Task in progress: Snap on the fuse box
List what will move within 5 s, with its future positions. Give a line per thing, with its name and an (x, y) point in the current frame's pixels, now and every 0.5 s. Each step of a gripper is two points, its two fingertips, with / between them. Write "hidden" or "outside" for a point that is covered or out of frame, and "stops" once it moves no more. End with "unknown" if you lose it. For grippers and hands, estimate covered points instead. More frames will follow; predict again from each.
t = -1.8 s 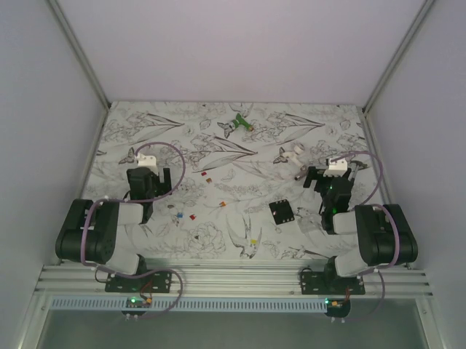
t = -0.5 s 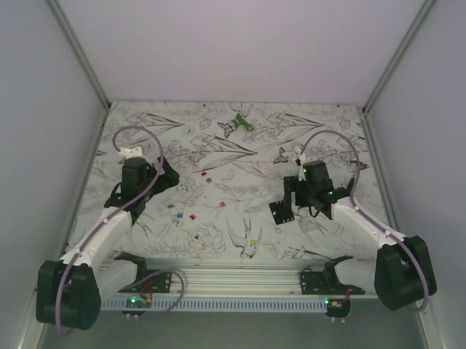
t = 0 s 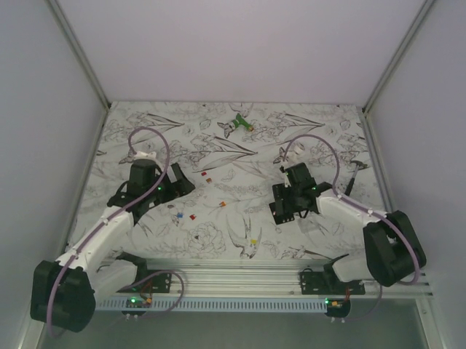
black fuse box base: (281, 212) (269, 200) (259, 186) (257, 183) (256, 183) (256, 183) (256, 183) (256, 183) hidden hidden hidden
small yellow fuse: (253, 241) (253, 241) (253, 241) (253, 241) hidden hidden hidden (256, 221) hidden hidden hidden
robot's left gripper: (173, 194)/(193, 186) (176, 198)/(196, 190) (175, 201)/(195, 193) (176, 202)/(196, 193) (179, 204)/(199, 194) (179, 204)/(200, 195) (180, 205)/(200, 196) stops
robot's right gripper: (277, 211)/(294, 207) (267, 199)/(280, 196) (250, 180)/(266, 177) (247, 202)/(264, 193) (248, 241)/(260, 230) (253, 244)/(260, 237) (253, 232)/(258, 227) (264, 219)/(271, 213) (255, 222)/(263, 212) (253, 224)/(257, 216) (253, 222)/(255, 217)

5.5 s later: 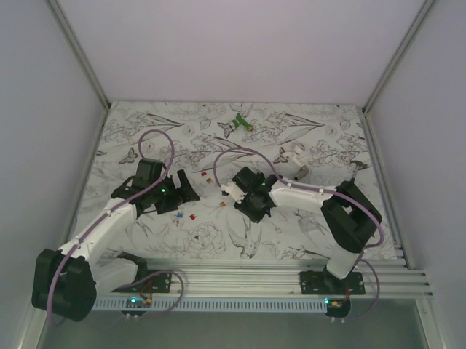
robot's left gripper: (177, 207)/(198, 198) (184, 206)/(205, 199) (208, 198)/(226, 198) (222, 189)/(233, 192) (229, 186)/(237, 188) (231, 186)/(235, 187) (233, 187)/(233, 187) (231, 187)/(232, 187) (238, 193)/(239, 193) (240, 197)/(240, 198) (241, 199)/(241, 199)
robot's right gripper: (253, 220)/(255, 217) (249, 209)/(253, 205) (240, 186)/(245, 185) (236, 179)/(241, 179) (232, 180)/(238, 179) (231, 181)/(237, 181) (231, 182)/(237, 182) (238, 175)/(248, 170) (243, 192)/(245, 182) (242, 196)/(242, 189) (241, 197)/(241, 193)

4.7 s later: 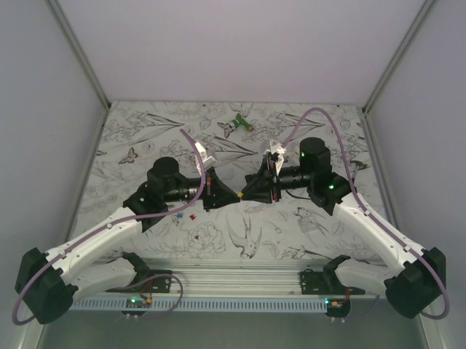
robot's left gripper: (240, 198)/(240, 199) (241, 200)/(241, 200) (234, 194)/(236, 198) (196, 191)/(213, 196) (175, 197)/(199, 198) (169, 195)/(194, 196) (169, 195)/(194, 196) (169, 196)/(194, 196) (170, 196)/(194, 197) (171, 197)/(195, 198) (173, 198)/(197, 199)
robot's right gripper: (242, 197)/(242, 192) (241, 197)/(241, 195) (242, 192)/(242, 192) (252, 186)/(252, 186) (261, 177)/(261, 177) (261, 174)/(261, 174) (262, 173)/(262, 173) (263, 173)/(263, 173) (262, 173)/(263, 173) (262, 175)/(262, 175) (262, 178)/(262, 178)

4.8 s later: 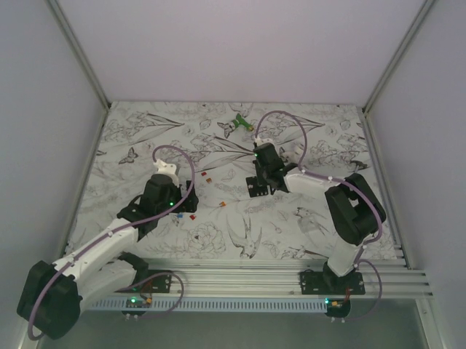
robot's left gripper: (173, 198)/(197, 199) (174, 198)/(198, 200) (174, 198)/(198, 200) (174, 198)/(198, 200) (175, 198)/(199, 199) (175, 198)/(199, 199) (175, 198)/(199, 199) (175, 198)/(199, 200) (175, 198)/(199, 199) (181, 199)/(204, 200) (186, 199)/(208, 198)
robot's right gripper: (262, 178)/(262, 178) (263, 179)/(263, 179) (264, 182)/(265, 182) (264, 186)/(269, 185) (263, 181)/(267, 181) (264, 181)/(269, 180) (266, 181)/(269, 181) (267, 181)/(267, 181) (263, 181)/(263, 181) (258, 182)/(261, 181) (259, 181)/(265, 181)

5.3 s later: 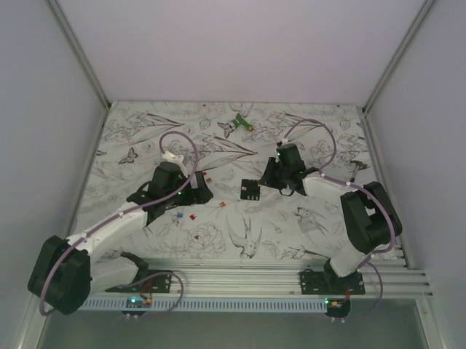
robot's left gripper: (190, 196)/(212, 194) (200, 190)/(221, 188) (214, 186)/(232, 184) (229, 184)/(245, 183) (244, 189)/(253, 188) (247, 193)/(254, 191) (247, 193)/(251, 192) stops

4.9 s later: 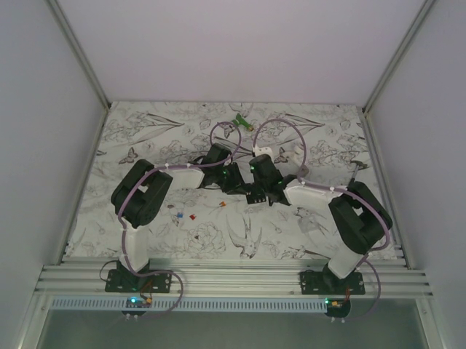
robot's left gripper: (246, 193)/(249, 192) (246, 194)/(249, 192) (246, 193)/(250, 192) (246, 193)/(250, 191) (244, 195)/(251, 193) (230, 196)/(243, 191) (206, 197)/(224, 192) (201, 198)/(221, 193) (201, 198)/(221, 193) (200, 201)/(220, 196) (200, 203)/(219, 201)

